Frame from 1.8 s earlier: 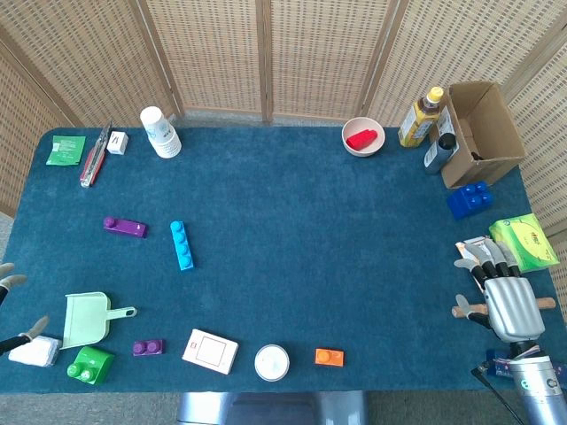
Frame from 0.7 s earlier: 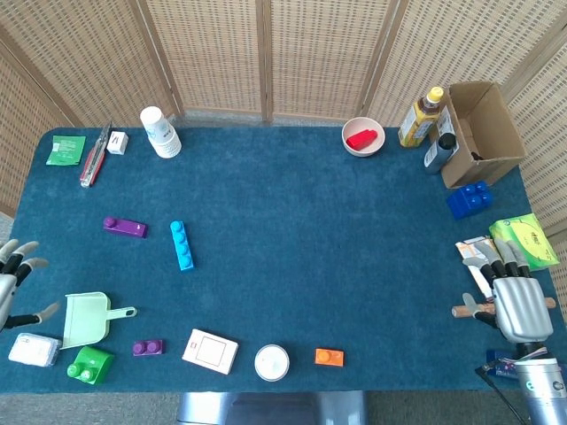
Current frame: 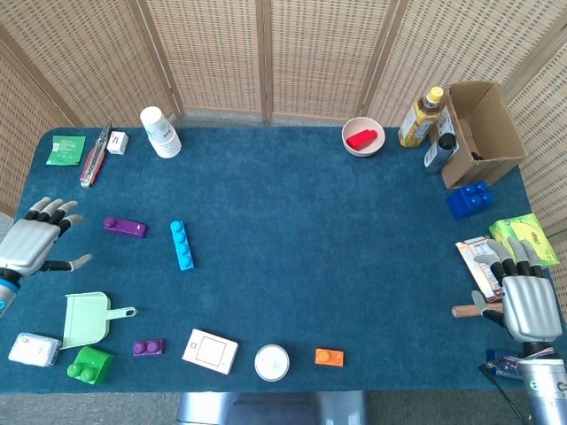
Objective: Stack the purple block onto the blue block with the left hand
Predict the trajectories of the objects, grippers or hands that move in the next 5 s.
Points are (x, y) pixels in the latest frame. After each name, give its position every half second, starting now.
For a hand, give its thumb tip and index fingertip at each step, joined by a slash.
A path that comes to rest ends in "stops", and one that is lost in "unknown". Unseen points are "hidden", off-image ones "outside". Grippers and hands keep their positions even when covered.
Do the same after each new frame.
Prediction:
long purple block: (125, 228) (125, 228) (125, 228) (125, 228) (126, 228) (129, 225) (139, 222) (152, 236) (162, 245) (170, 247) (175, 248)
left robot hand: (91, 256)/(83, 219) (89, 247)/(101, 211) (101, 243)/(111, 209) (116, 241)/(124, 212) (122, 239)/(127, 216) (127, 234)/(132, 216) (136, 231)/(143, 212) (146, 242)/(157, 225) (156, 251)/(169, 236) (163, 253)/(178, 238) (168, 254)/(183, 240)
right robot hand: (474, 291)/(474, 258) (479, 288)/(481, 254) (485, 287)/(488, 253) (493, 288)/(497, 254) (499, 290)/(504, 257) (500, 291)/(505, 258) (490, 289)/(494, 257) (486, 289)/(490, 257) (485, 291)/(491, 258) (488, 291)/(493, 259) (489, 291)/(495, 260)

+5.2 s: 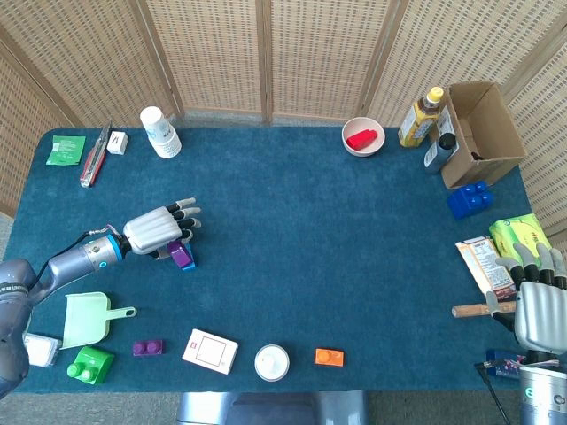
right robot hand: (489, 291)/(496, 260) (493, 293)/(500, 261) (494, 293)/(502, 261) (495, 293)/(503, 262) (496, 294)/(504, 262) (497, 294)/(505, 263) (497, 295)/(505, 263) (499, 295)/(507, 264) stops

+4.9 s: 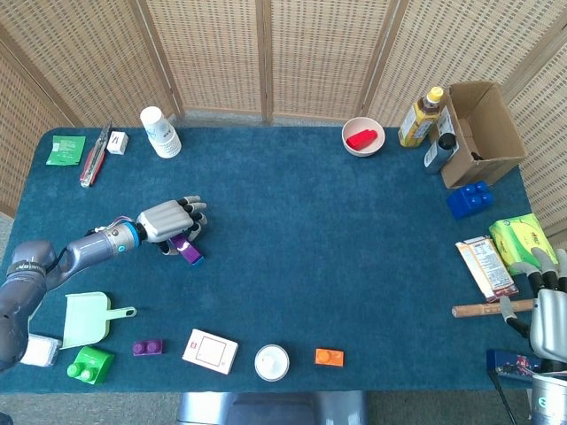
left robot hand: (178, 252)/(190, 239) (178, 252)/(191, 238) (177, 249)/(197, 234) (183, 244)/(218, 212) (184, 248)/(215, 207) (197, 248)/(207, 204) (203, 243)/(209, 205) (210, 244)/(214, 208) (214, 245)/(217, 209) stops
right robot hand: (503, 297)/(511, 265) (504, 297)/(513, 266) (506, 297)/(514, 266) (508, 297)/(517, 267) (506, 297)/(516, 266) (506, 297)/(516, 268) (514, 302)/(525, 271) (519, 302)/(530, 272) (523, 304)/(533, 273) (525, 305)/(536, 274) (526, 306)/(538, 275)

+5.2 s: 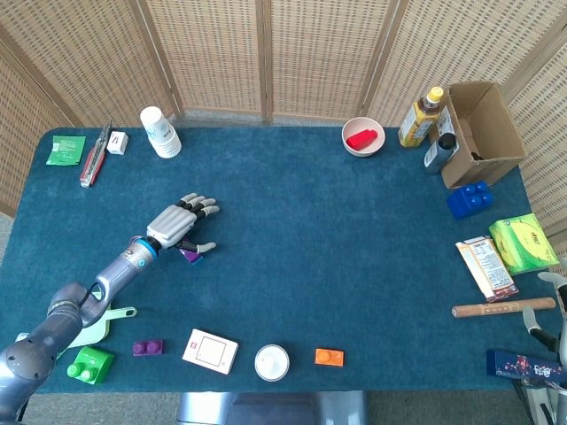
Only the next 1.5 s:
left robot hand: (216, 244)/(219, 209) (217, 240)/(221, 203) (201, 242)/(208, 199) (148, 259)/(146, 210)
right robot hand: (526, 306)/(539, 275) (527, 306)/(539, 275) (512, 292)/(520, 261) (490, 279)/(494, 246)

